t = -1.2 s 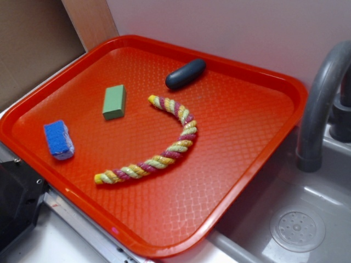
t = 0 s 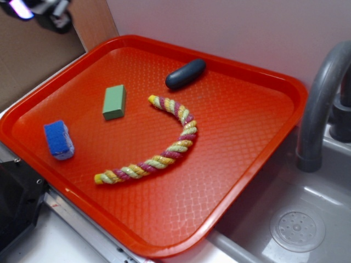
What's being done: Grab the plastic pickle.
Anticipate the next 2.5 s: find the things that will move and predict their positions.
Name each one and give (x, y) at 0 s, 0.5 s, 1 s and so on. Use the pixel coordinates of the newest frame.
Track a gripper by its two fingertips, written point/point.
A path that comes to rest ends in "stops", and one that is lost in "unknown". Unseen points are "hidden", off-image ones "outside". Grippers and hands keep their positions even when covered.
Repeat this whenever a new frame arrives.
robot's right gripper: (47, 17)/(74, 29) (116, 20)/(146, 35) (166, 45)/(193, 59) (184, 75)/(208, 89) (191, 76)/(208, 87) (192, 76)/(208, 86)

